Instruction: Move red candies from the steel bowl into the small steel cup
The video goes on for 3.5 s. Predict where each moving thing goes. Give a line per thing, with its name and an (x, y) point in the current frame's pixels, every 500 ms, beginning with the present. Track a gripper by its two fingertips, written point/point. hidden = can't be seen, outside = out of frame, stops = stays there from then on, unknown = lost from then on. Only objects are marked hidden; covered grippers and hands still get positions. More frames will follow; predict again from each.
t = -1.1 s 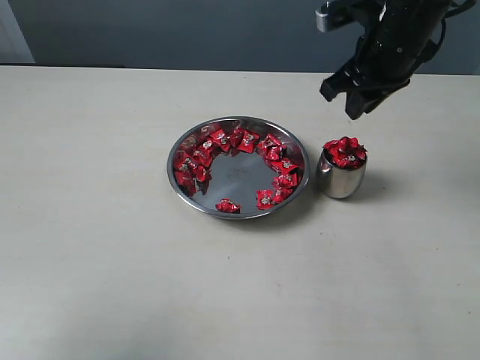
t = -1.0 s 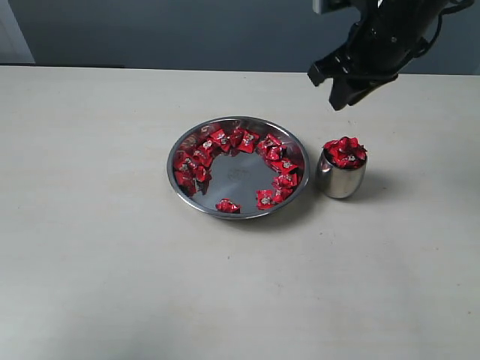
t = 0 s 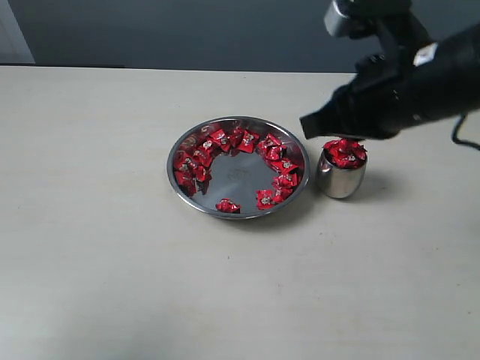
robot's right gripper: (306, 116)/(306, 116) (381, 201)/(381, 201) outside outside outside stops

